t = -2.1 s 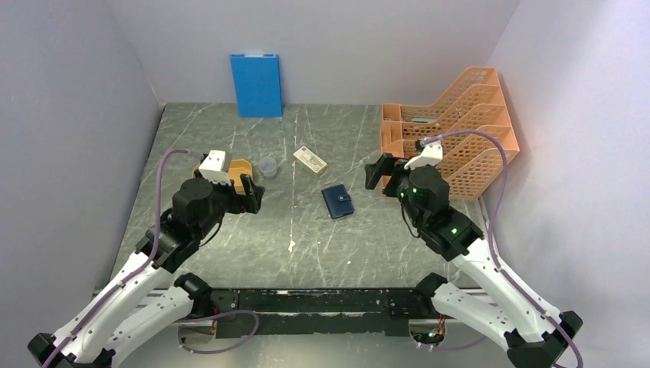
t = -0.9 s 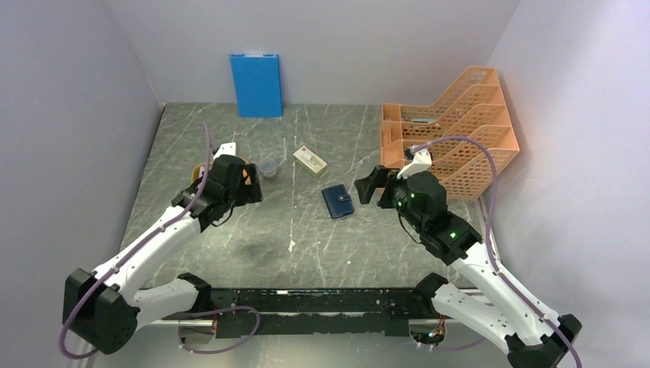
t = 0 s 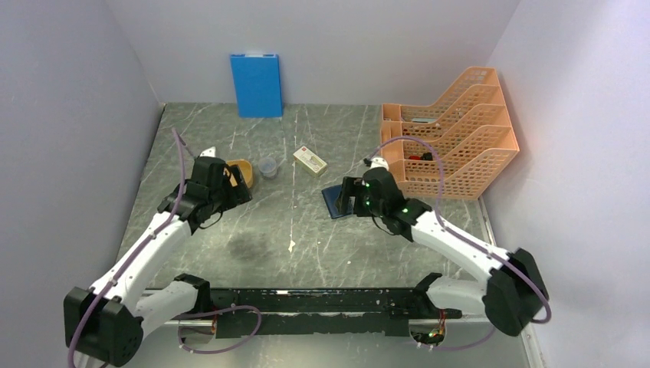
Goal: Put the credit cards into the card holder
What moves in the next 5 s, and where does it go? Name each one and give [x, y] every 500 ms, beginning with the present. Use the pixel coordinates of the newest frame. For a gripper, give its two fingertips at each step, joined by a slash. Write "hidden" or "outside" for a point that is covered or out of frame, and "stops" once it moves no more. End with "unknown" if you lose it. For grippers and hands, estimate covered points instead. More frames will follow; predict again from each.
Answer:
navy blue card holder: [337, 201] [337, 201] [337, 201] [327, 220] [321, 232] [320, 234] [321, 234] [322, 234] [323, 233] stops
robot's left gripper: [226, 203]/[250, 193] [235, 213]/[257, 205] [239, 218]/[261, 212] [248, 221]/[269, 217] [264, 241]/[286, 238] [292, 234]/[308, 231] [306, 229]/[315, 226] [309, 231]/[314, 230] [312, 230]/[313, 229] [314, 228]/[315, 228] [316, 226]/[317, 226]
robot's right gripper: [336, 203]/[361, 203] [332, 203]/[355, 204] [329, 204]/[351, 205] [324, 222]/[341, 220] [319, 242]/[340, 240] [324, 230]/[336, 228] [322, 231]/[334, 228] [321, 233]/[334, 230] [324, 231]/[334, 229] [327, 229]/[327, 229] [331, 227]/[331, 227]

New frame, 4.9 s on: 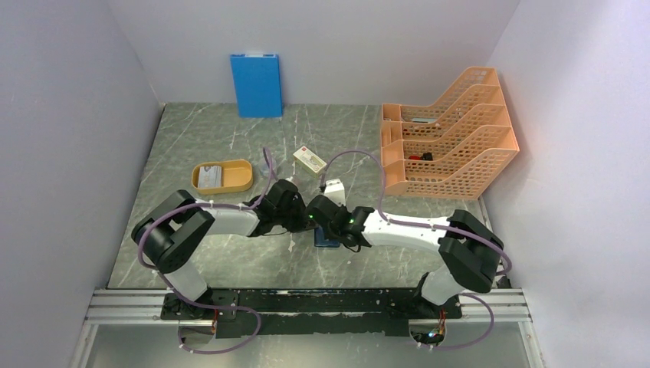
navy blue card holder: [327, 231] [328, 230] [329, 229] [329, 229] [331, 229] [333, 228] [324, 230] [311, 230] [309, 236] [318, 241] [317, 241]
robot's left gripper: [316, 227]/[317, 226] [318, 226]/[318, 225] [318, 225]/[318, 225] [318, 226]/[318, 225] [319, 226]/[320, 225] [322, 224]/[323, 224] [305, 232]/[321, 228] [273, 241]/[292, 233] [270, 242]/[290, 237] [276, 239]/[296, 235] [280, 239]/[298, 236]
robot's right gripper: [331, 227]/[331, 227] [328, 228]/[334, 227] [327, 226]/[337, 223] [332, 223]/[334, 223] [336, 223]/[336, 223] [344, 224]/[344, 224] [335, 221]/[335, 221] [317, 221]/[317, 221] [314, 222]/[314, 222] [344, 236]/[344, 236] [346, 235]/[362, 234]

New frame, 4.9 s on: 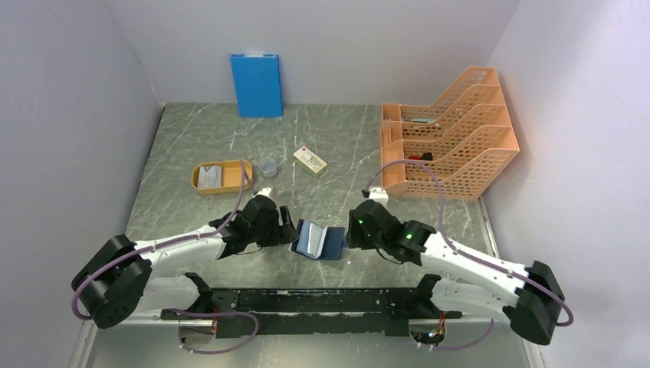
robot's left gripper: [279, 239]/[298, 236] [285, 236]/[302, 234] [287, 235]/[304, 233] [287, 236]/[303, 234] [288, 234]/[304, 232] [297, 237]/[305, 236] [311, 233]/[311, 233] [297, 236]/[297, 236] stops
robot's right gripper: [347, 236]/[362, 236] [315, 229]/[328, 227] [311, 240]/[329, 238] [339, 249]/[341, 249] [341, 249]/[342, 249] [341, 248]/[341, 248] [339, 246]/[340, 246] [339, 241]/[350, 240] [300, 243]/[316, 239] [295, 244]/[313, 241] [301, 243]/[311, 242]

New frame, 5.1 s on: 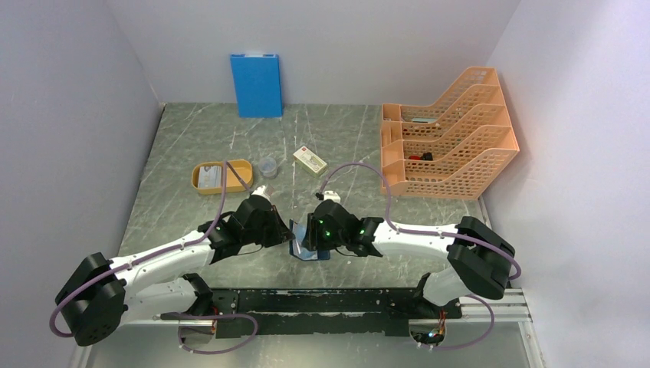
robot's left gripper: [294, 236]/[294, 236] [292, 239]/[292, 239] [278, 232]/[292, 230] [304, 224]/[312, 223] [295, 229]/[300, 228] [298, 229]/[304, 228] [300, 236]/[311, 235] [297, 243]/[303, 243] [297, 241]/[299, 241] [283, 241]/[289, 241] [301, 227]/[309, 226]
robot's right gripper: [303, 244]/[312, 242] [312, 246]/[315, 245] [317, 246]/[317, 246] [315, 244]/[315, 244] [306, 244]/[306, 244] [306, 238]/[306, 238] [313, 241]/[313, 241] [315, 242]/[315, 242] [324, 245]/[325, 245] stops

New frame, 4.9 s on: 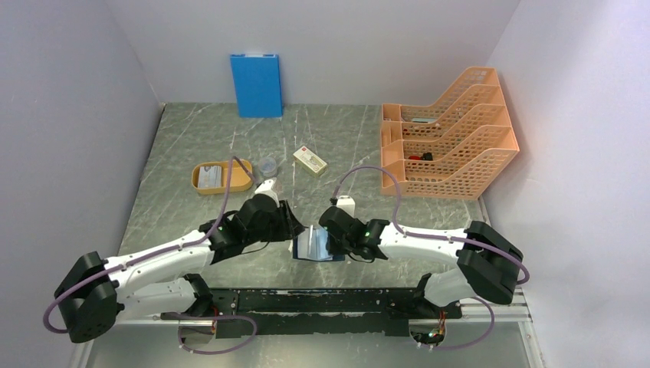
robot's left gripper: [295, 229]/[304, 228] [312, 239]/[317, 238] [304, 244]/[307, 244] [305, 243]/[308, 243] [306, 243]/[308, 243] [307, 242]/[310, 242] [311, 240]/[325, 240] [314, 240]/[327, 241] [318, 238]/[319, 238] stops

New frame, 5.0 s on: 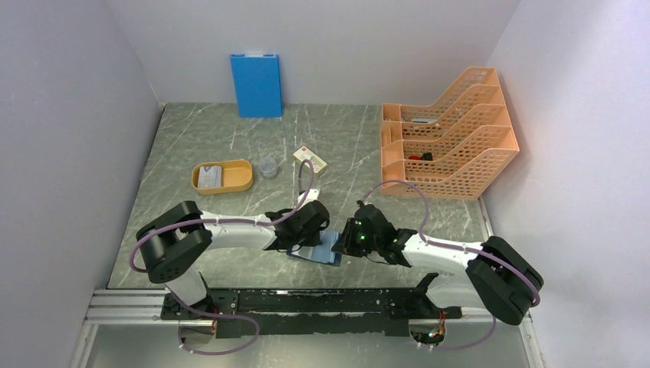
navy blue card holder: [315, 246] [313, 246] [311, 247] [309, 247] [307, 248] [303, 248] [302, 248] [295, 251] stops
robot's left gripper: [318, 239]/[318, 239] [318, 238]/[318, 238] [304, 242]/[316, 243] [296, 241]/[314, 242] [294, 235]/[314, 235] [287, 237]/[306, 235] [288, 240]/[294, 239] [280, 245]/[282, 245] [270, 244]/[284, 243] [288, 235]/[296, 234] [278, 252]/[281, 252]
robot's right gripper: [333, 248]/[336, 249] [326, 246]/[334, 248] [324, 243]/[335, 245] [317, 242]/[331, 244] [311, 244]/[329, 245] [306, 246]/[324, 247] [306, 246]/[324, 247] [306, 242]/[313, 241] [304, 249]/[309, 249] stops

